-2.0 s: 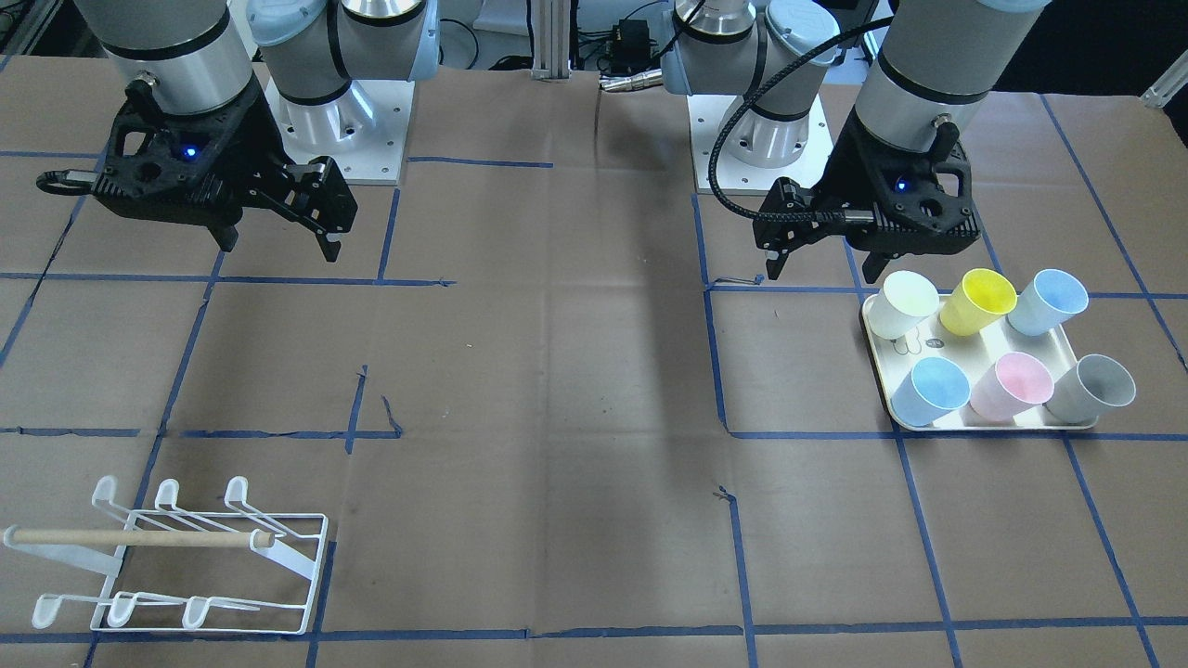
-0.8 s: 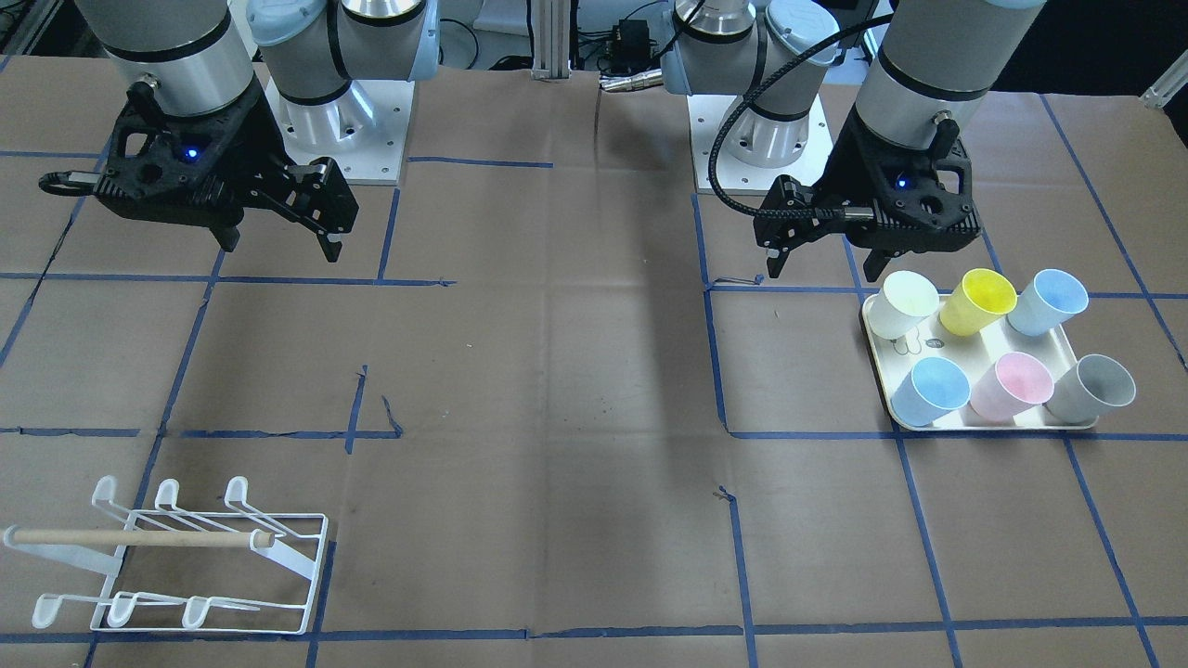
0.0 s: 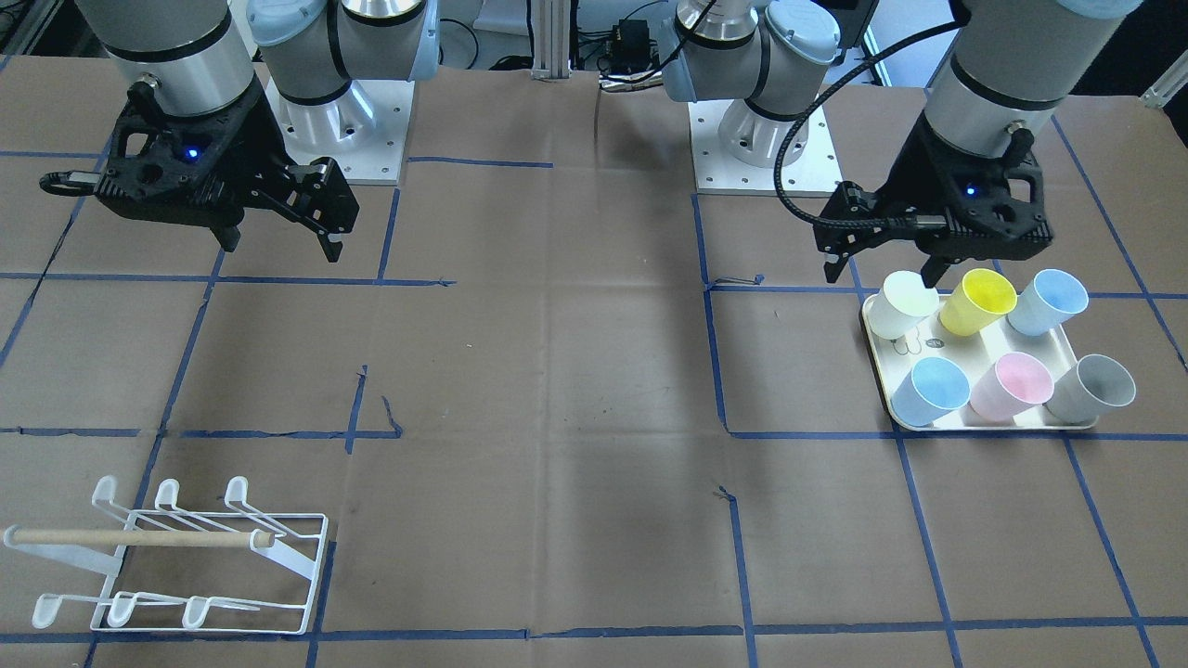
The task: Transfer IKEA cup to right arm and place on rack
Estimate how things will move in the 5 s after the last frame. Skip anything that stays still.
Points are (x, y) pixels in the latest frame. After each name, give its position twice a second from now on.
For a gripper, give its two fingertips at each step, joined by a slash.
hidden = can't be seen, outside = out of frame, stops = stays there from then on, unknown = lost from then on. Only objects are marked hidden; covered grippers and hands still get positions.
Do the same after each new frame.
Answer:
light blue cup: (930, 392) (930, 392) (930, 392) (930, 392) (930, 392) (930, 392) (946, 394) (963, 396) (979, 408) (993, 425) (959, 436)
robot's left gripper: (921, 281)/(834, 277) (986, 284)/(907, 285) (997, 307)/(924, 310) (962, 351)/(894, 351) (930, 376)/(868, 376) (936, 374)/(874, 376) (926, 379)/(888, 380) (925, 381)/(923, 382) (994, 390)/(993, 390) (1017, 398)/(1015, 398) (936, 407)/(934, 407)

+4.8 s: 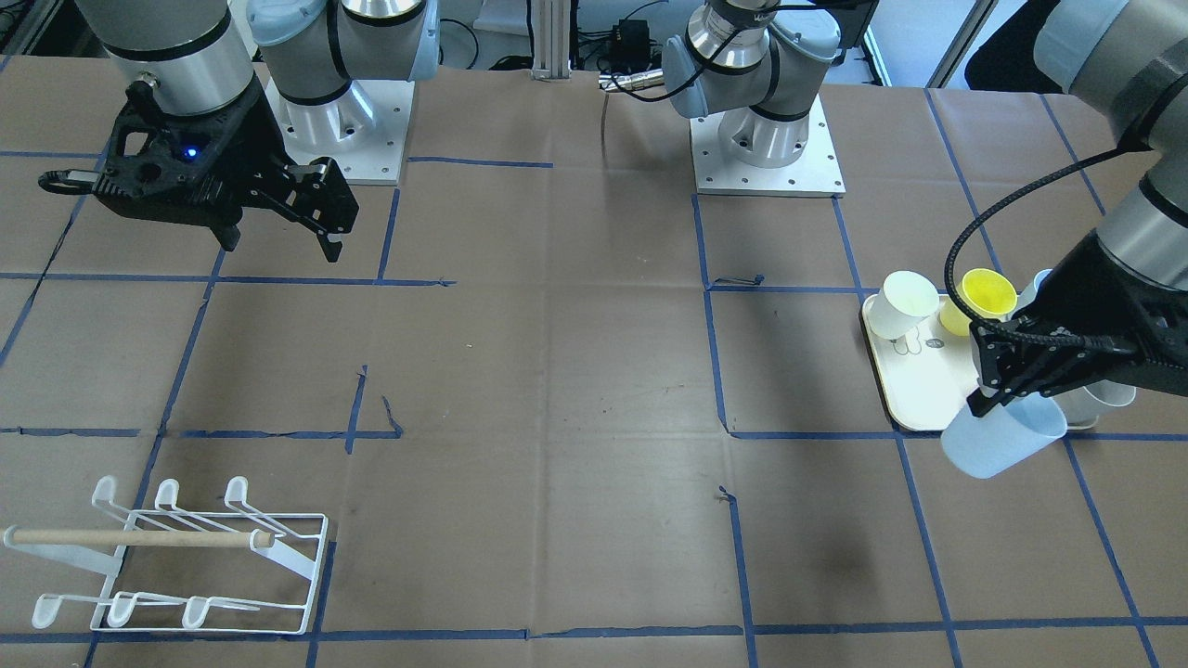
light blue cup: (1002, 436) (891, 436) (799, 410) (711, 379) (623, 349) (595, 344) stops
robot's left gripper: (977, 408)/(975, 408) (870, 397)/(869, 396) (782, 389)/(780, 387) (659, 347)/(658, 345) (600, 309)/(599, 307) (586, 306)/(585, 304) stops
robot's right gripper: (333, 253)/(240, 244) (334, 253)/(242, 244) (341, 256)/(250, 246) (404, 259)/(333, 240) (432, 296)/(384, 279) (448, 324)/(431, 307) (489, 318)/(475, 298) (536, 299)/(517, 280) (545, 301)/(524, 280) (559, 303)/(538, 281) (570, 321)/(549, 295)

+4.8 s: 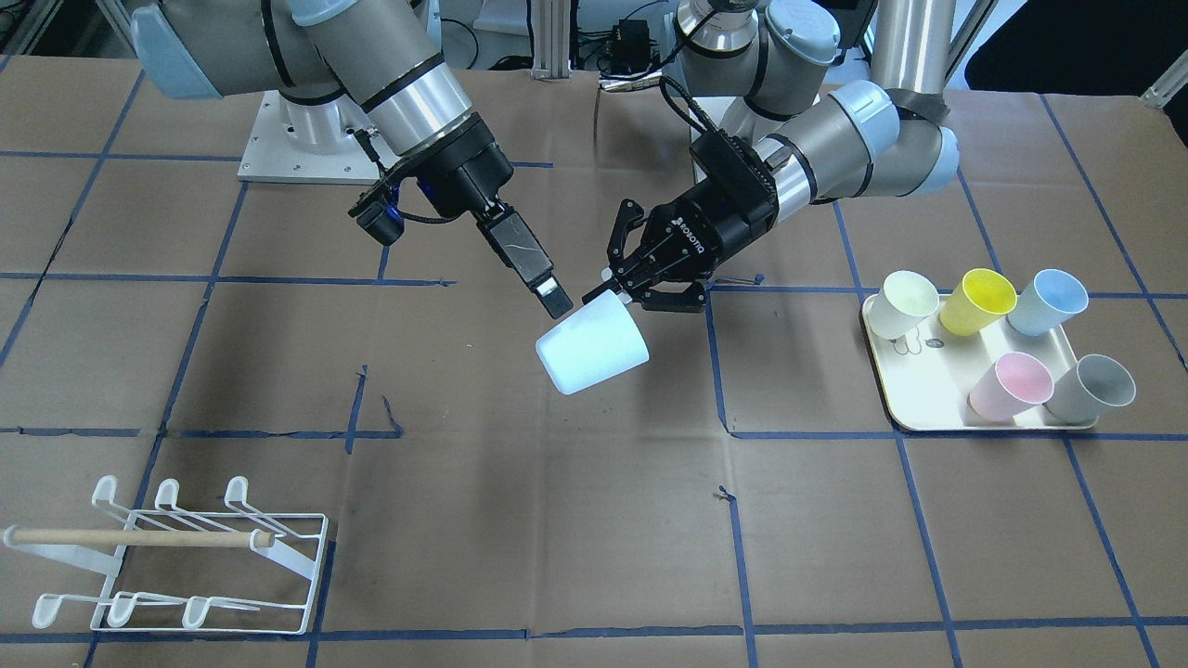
light blue cup: (592, 345) (592, 345) (592, 345) (592, 345) (592, 345) (593, 345) (595, 345) (597, 345) (599, 342) (600, 338) (507, 394)
robot's left gripper: (586, 309)/(584, 308) (585, 310)/(584, 308) (585, 309)/(584, 308) (585, 310)/(584, 308) (585, 310)/(584, 308) (585, 310)/(584, 308) (585, 310)/(584, 308) (588, 312)/(585, 307) (605, 327)/(577, 288) (674, 350)/(614, 279) (786, 384)/(711, 322)
robot's right gripper: (564, 312)/(544, 288) (577, 335)/(555, 307) (582, 351)/(558, 321) (583, 353)/(560, 323) (586, 366)/(562, 334) (587, 372)/(564, 340) (590, 371)/(572, 347) (600, 362)/(581, 340) (598, 363)/(579, 341) (590, 369)/(572, 346) (504, 422)/(495, 395)

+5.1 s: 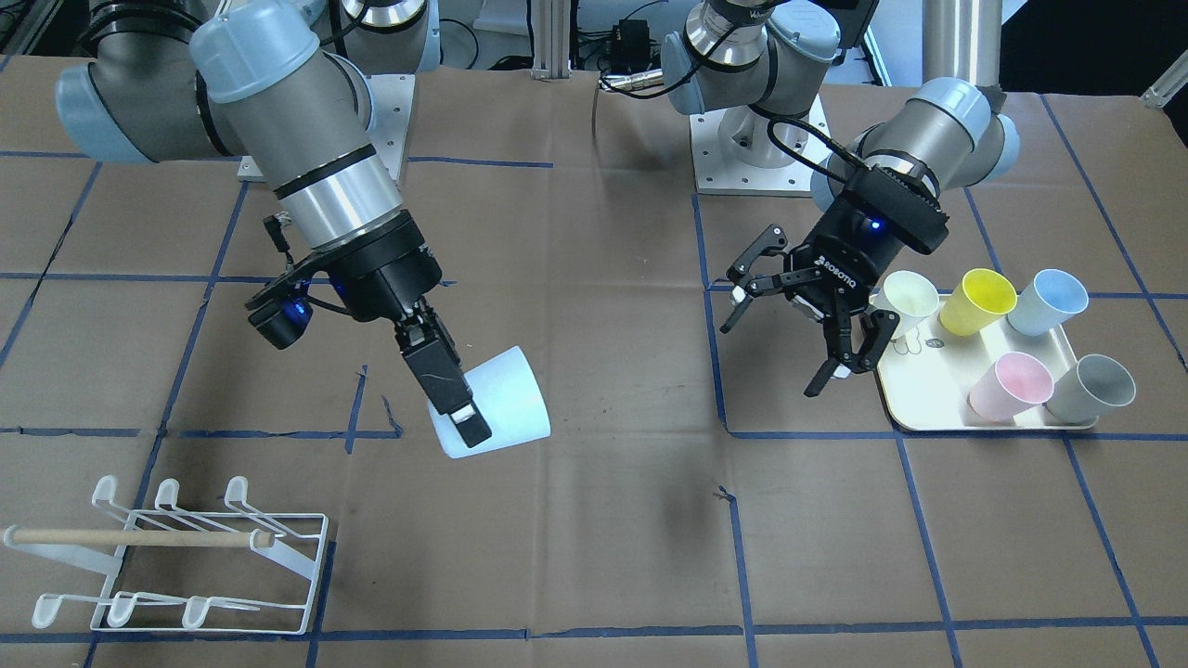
light blue cup: (490, 405) (326, 496) (165, 587) (144, 606) (124, 625) (145, 624) (172, 619) (187, 618) (203, 617) stops
robot's left gripper: (807, 396)/(730, 338) (913, 468)/(822, 442) (898, 452)/(804, 451) (858, 317)/(773, 320) (845, 257)/(761, 256) (904, 254)/(825, 259) (960, 240)/(886, 244) (970, 226)/(904, 223) (965, 232)/(903, 228) (935, 264)/(876, 262) (915, 282)/(858, 280)
robot's right gripper: (480, 434)/(470, 407) (319, 500)/(289, 482) (184, 603)/(114, 599) outside (146, 654)/(65, 655) (187, 637)/(108, 637) (205, 639)/(128, 639) (221, 634)/(131, 634) (206, 611)/(93, 612) (226, 510)/(109, 512) (410, 414)/(344, 421)

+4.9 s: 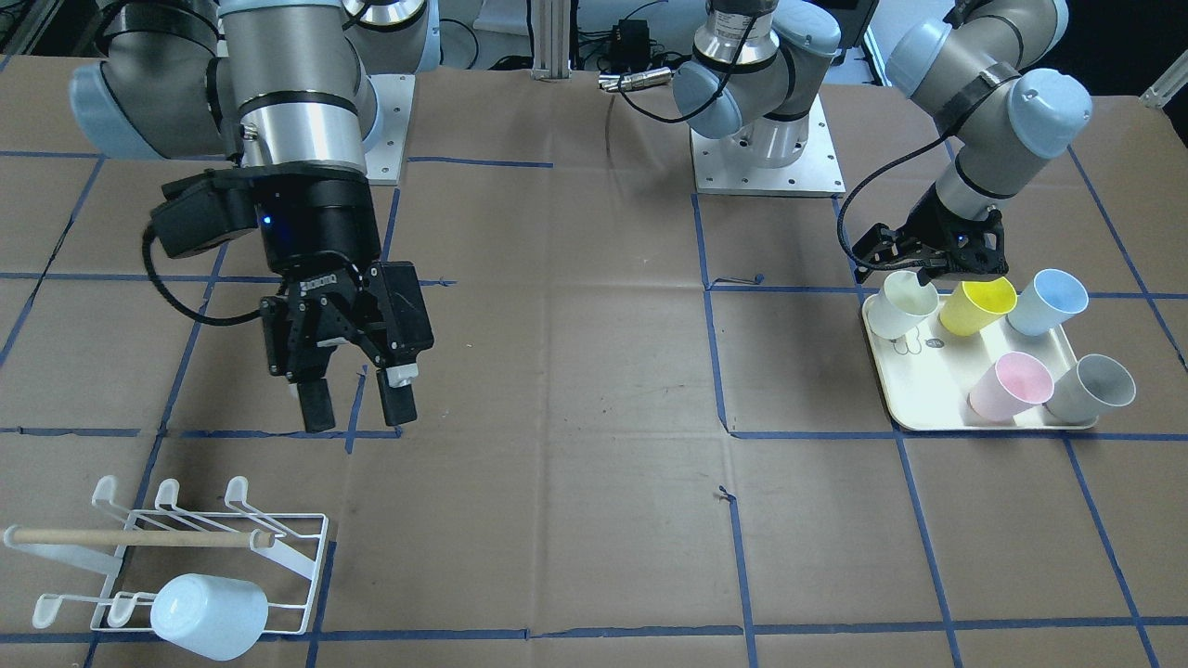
white cup: (902, 304) (902, 304) (908, 307) (928, 314) (951, 321) (1058, 326) (1055, 379) (962, 446) (816, 485) (719, 461) (669, 436)
robot's left gripper: (916, 281)/(859, 279) (914, 291)/(857, 289) (913, 299)/(866, 298) (901, 304)/(900, 304) (954, 309)/(952, 309) (1036, 305)/(1034, 305) (1027, 383)/(1025, 382) (916, 447)/(914, 446) (805, 437)/(802, 435) (687, 408)/(685, 405) (619, 357)/(617, 354)
robot's right gripper: (397, 419)/(325, 427) (480, 365)/(459, 366) (481, 346)/(471, 347) stops

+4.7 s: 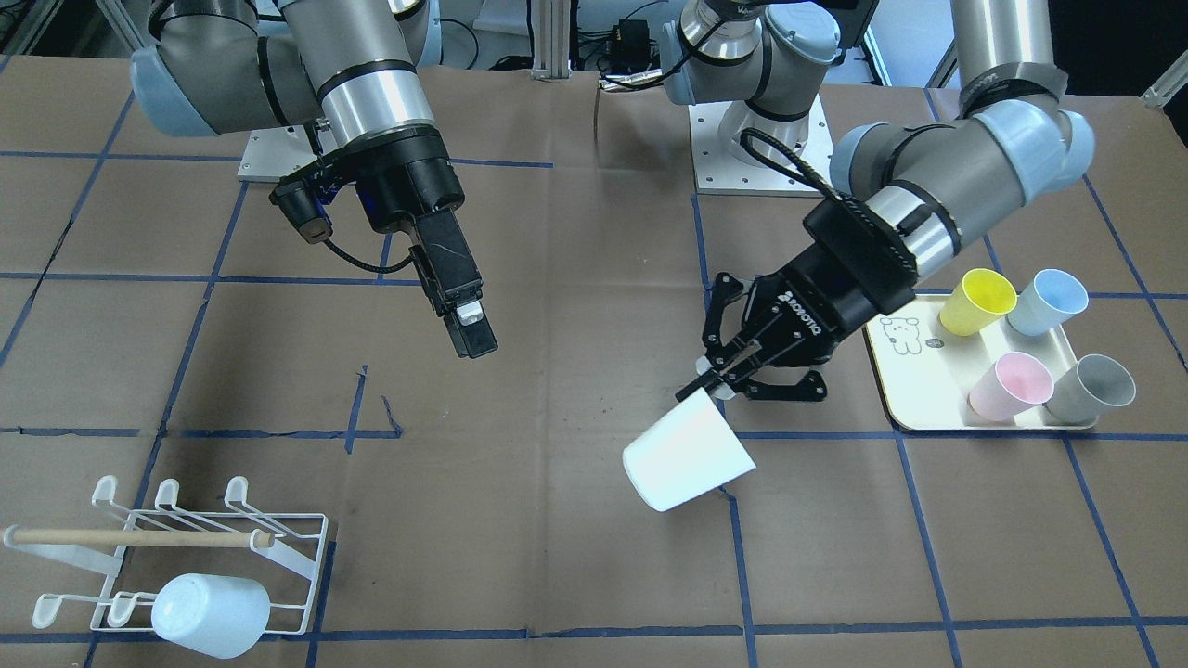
white cup: (687, 453) (661, 427) (634, 401) (608, 376) stops
robot's left gripper: (651, 388)/(649, 386) (612, 348)/(610, 346) (600, 332)/(598, 330) stops
robot's right gripper: (482, 351)/(472, 350) (482, 351)/(472, 350) (498, 336)/(484, 337) (520, 312)/(501, 311) (541, 300)/(532, 293) (583, 322)/(569, 310) (596, 354)/(579, 337) (601, 377)/(584, 356) (605, 388)/(588, 366) stops

